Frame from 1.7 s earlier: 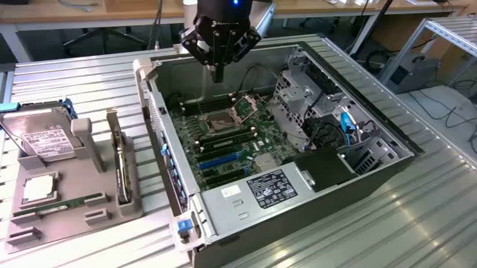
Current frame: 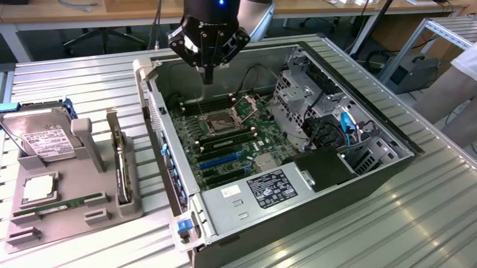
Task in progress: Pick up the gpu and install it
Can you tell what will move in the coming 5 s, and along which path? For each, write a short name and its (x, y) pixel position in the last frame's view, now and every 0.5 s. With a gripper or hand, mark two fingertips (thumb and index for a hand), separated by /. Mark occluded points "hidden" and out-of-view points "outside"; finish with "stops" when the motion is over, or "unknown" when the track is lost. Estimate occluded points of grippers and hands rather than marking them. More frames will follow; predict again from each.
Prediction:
human hand: outside outside outside (459, 33)/(454, 30) (459, 33)/(454, 30) (459, 33)/(454, 30) (459, 33)/(454, 30) (460, 33)/(455, 30) (462, 52)/(456, 46) outside outside
gripper: (208, 81)/(207, 81) (205, 81)/(205, 81) (203, 81)/(203, 81) (202, 81)/(202, 81) (200, 82)/(200, 82) (199, 82)/(199, 82) (198, 82)/(197, 82) (196, 82)/(196, 82) (194, 83)/(194, 83) stops

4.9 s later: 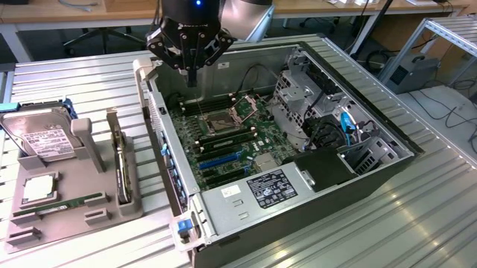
gripper: (191, 83)/(191, 83) (189, 84)/(189, 84) (187, 84)/(187, 84) (186, 84)/(186, 84) (184, 84)/(184, 84) (182, 85)/(182, 85) (180, 85)/(180, 85) (179, 85)/(178, 85) (176, 86)/(175, 86) (173, 86)/(173, 86) (171, 86)/(171, 86)

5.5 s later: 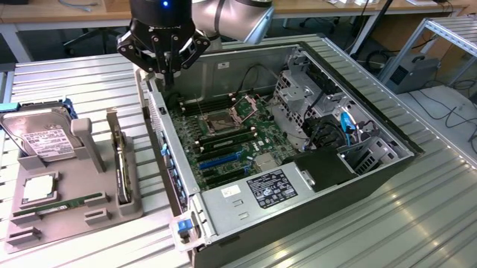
gripper: (169, 87)/(169, 87) (168, 87)/(167, 87) (166, 87)/(166, 87) (164, 88)/(163, 88) (162, 88)/(162, 88) (160, 88)/(160, 88) (158, 89)/(158, 89) (156, 89)/(156, 89) (154, 89)/(154, 89) (151, 90)/(151, 90) (148, 90)/(148, 90)

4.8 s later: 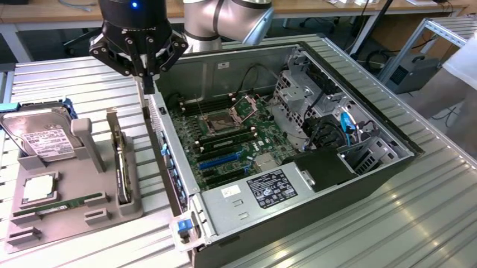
gripper: (149, 90)/(149, 90) (147, 91)/(146, 91) (144, 91)/(144, 91) (142, 91)/(142, 91) (140, 92)/(140, 92) (138, 92)/(138, 92) (136, 92)/(135, 92) (132, 93)/(132, 93) (130, 93)/(129, 93) (127, 94)/(127, 94) (125, 94)/(124, 94)

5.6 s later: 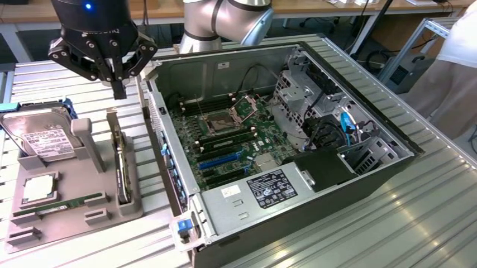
gripper: (121, 95)/(121, 95) (119, 95)/(119, 95) (117, 96)/(116, 96) (114, 96)/(114, 96) (112, 96)/(111, 97) (109, 97)/(109, 97) (107, 97)/(106, 97) (104, 98)/(104, 98) (102, 98)/(102, 98) stops

